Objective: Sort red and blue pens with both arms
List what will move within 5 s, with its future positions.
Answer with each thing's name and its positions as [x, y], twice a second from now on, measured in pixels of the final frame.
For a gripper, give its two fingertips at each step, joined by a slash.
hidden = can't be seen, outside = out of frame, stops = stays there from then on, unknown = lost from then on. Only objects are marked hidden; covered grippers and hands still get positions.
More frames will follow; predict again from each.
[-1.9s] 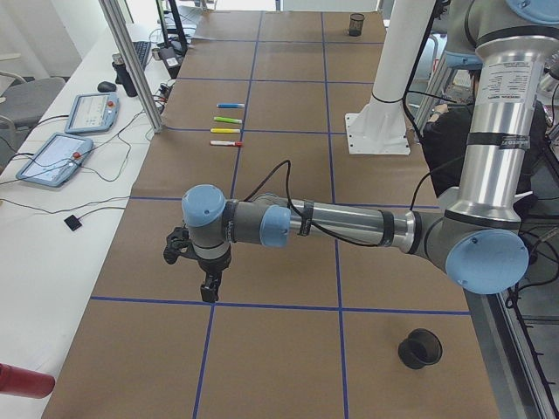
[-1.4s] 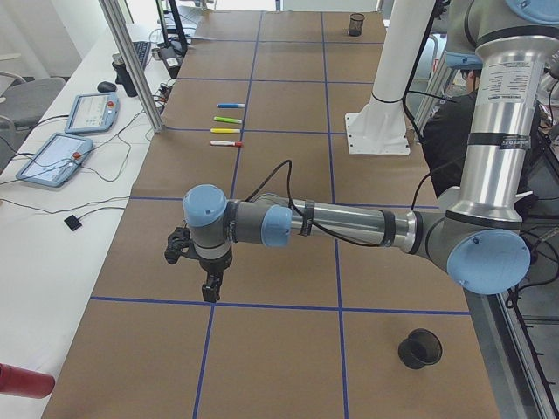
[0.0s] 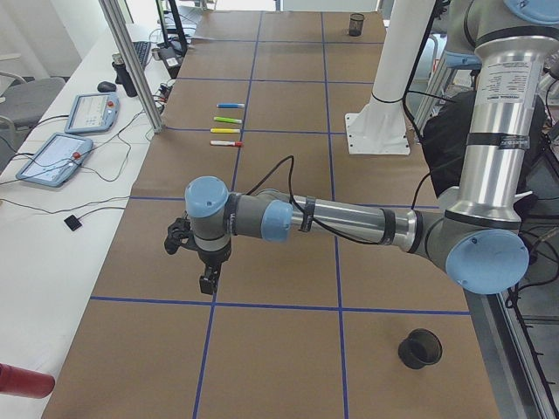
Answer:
robot's left gripper: [213, 289]/[224, 260] [191, 236]/[207, 213] [196, 181]/[207, 162] [206, 150]/[215, 133] [215, 140]/[221, 126] [227, 141]/[231, 128] [230, 145]/[234, 134] [231, 146]/[234, 136] [234, 146]/[236, 138] stops
robot's right gripper: [274, 3]/outside [264, 15]/[263, 9] [252, 32]/[249, 25] [249, 35]/[248, 29] [248, 46]/[247, 40] [241, 54]/[241, 48] [239, 59]/[239, 52] stops

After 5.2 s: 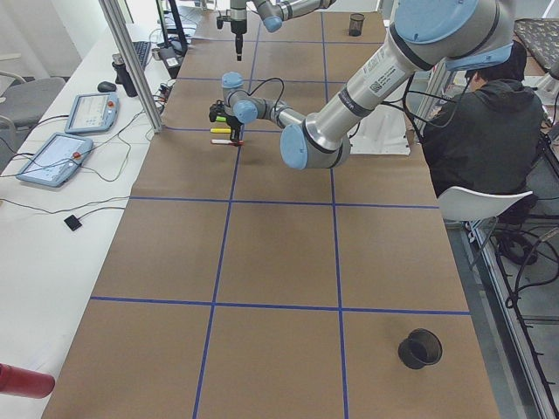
white marker with red cap: [227, 142] [218, 135] [208, 134] [201, 135] [203, 140] [204, 144] stops
robot's left gripper: [236, 145]/[237, 143] [227, 139]/[228, 136] [215, 138]/[216, 136] [210, 139]/[211, 136] [214, 146]/[214, 143] [214, 148]/[215, 146] stops
robot's right gripper: [239, 62]/[239, 55] [238, 62]/[239, 55] [229, 78]/[232, 69] [228, 93]/[232, 84] [233, 103]/[236, 93] [237, 107]/[239, 99] [239, 108]/[240, 101] [239, 108]/[240, 102] stops

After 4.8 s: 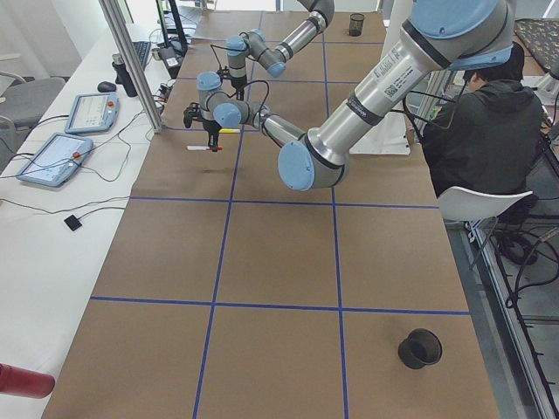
white marker with red cap: [204, 148] [202, 147] [197, 153] [194, 169] [194, 190] [195, 211] [212, 239] [244, 273] [279, 307] [355, 336] [390, 329]
blue marker: hidden [226, 94] [226, 83] [232, 65] [246, 48] [259, 30] [274, 18] [291, 13] [307, 9] stops
robot's left gripper: [215, 152]/[215, 149] [214, 151]/[214, 148] [206, 156]/[207, 154] [202, 166]/[203, 163] [192, 178]/[194, 175] [194, 211]/[197, 207] [220, 241]/[222, 237] [250, 274]/[252, 270] [293, 313]/[295, 307] [373, 338]/[372, 331] [417, 326]/[413, 320]
robot's right gripper: [240, 109]/[241, 105] [238, 106]/[238, 104] [234, 89]/[234, 87] [239, 62]/[238, 60] [251, 42]/[250, 40] [264, 29]/[263, 27] [290, 15]/[289, 13] [310, 8]/[309, 6] [317, 8]/[316, 6] stops

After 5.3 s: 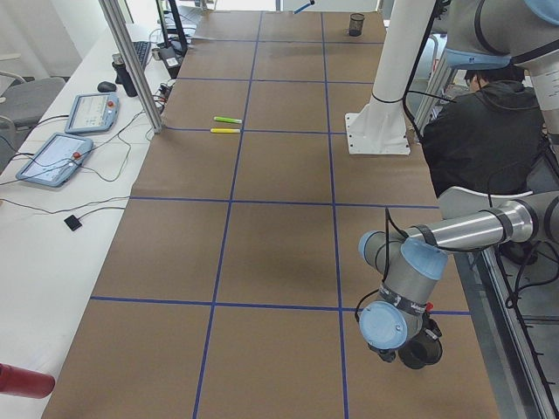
white marker with red cap: [412, 324] hidden hidden hidden hidden hidden hidden hidden hidden [421, 344] [421, 344]
blue marker: [303, 8] [302, 8] [302, 7] [302, 7] [302, 7] [302, 7] [301, 7] [302, 7] [305, 7] [308, 7] [319, 5]
robot's left gripper: [426, 314]/[421, 309] [431, 310]/[426, 306] [435, 310]/[429, 306] [443, 310]/[437, 306] [454, 312]/[448, 309] [455, 313]/[449, 310] [453, 317]/[447, 313] [455, 322]/[442, 314] [450, 335]/[417, 312] [408, 334]/[380, 304] [362, 327]/[339, 294]
robot's right gripper: [313, 8]/[312, 7] [312, 8]/[311, 7] [312, 8]/[311, 6] [312, 7]/[311, 6] [312, 7]/[311, 6] [312, 7]/[311, 6] [311, 7]/[311, 6] [311, 7]/[311, 6] [311, 7]/[311, 6] [315, 7]/[315, 6] [326, 7]/[326, 6]

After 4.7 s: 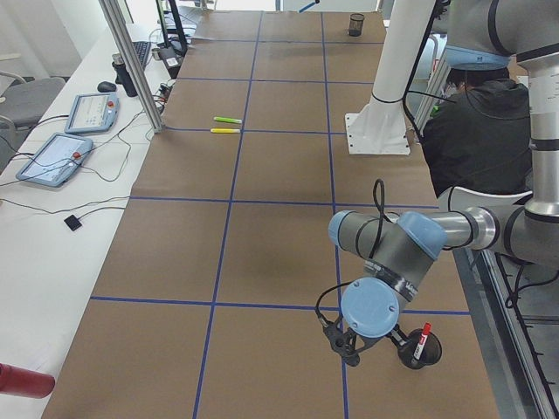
blue marker: [308, 7] [324, 5] [340, 3] [352, 1] [357, 4] [361, 6] [362, 7] [360, 13] [357, 19] [355, 24] [355, 24]
robot's left gripper: [395, 333]/[368, 302] [348, 323]/[326, 290] [313, 316]/[296, 283] [303, 313]/[288, 279] [301, 311]/[287, 277] [300, 310]/[287, 276] [300, 309]/[286, 275] [301, 310]/[287, 276] [301, 310]/[287, 276] [299, 308]/[286, 274] [289, 301]/[278, 267]
robot's right gripper: [318, 7]/[318, 6] [331, 6]/[331, 5] outside outside outside [369, 2]/[370, 2] [370, 4]/[371, 3] [368, 7]/[370, 6] [365, 8]/[369, 5] [354, 3]/outside [336, 0]/outside

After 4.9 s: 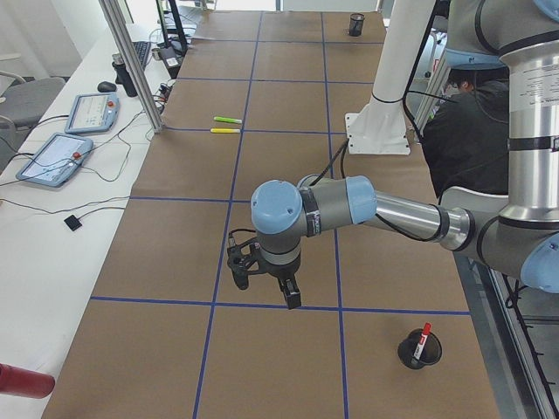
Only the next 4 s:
robot's left gripper: [290, 302]/[279, 268] [272, 292]/[264, 259] [239, 282]/[239, 251] [222, 294]/[225, 262] stops
robot's right gripper: [339, 1]/outside outside outside outside [273, 5]/outside [270, 7]/[273, 0] [269, 8]/[272, 2] stops

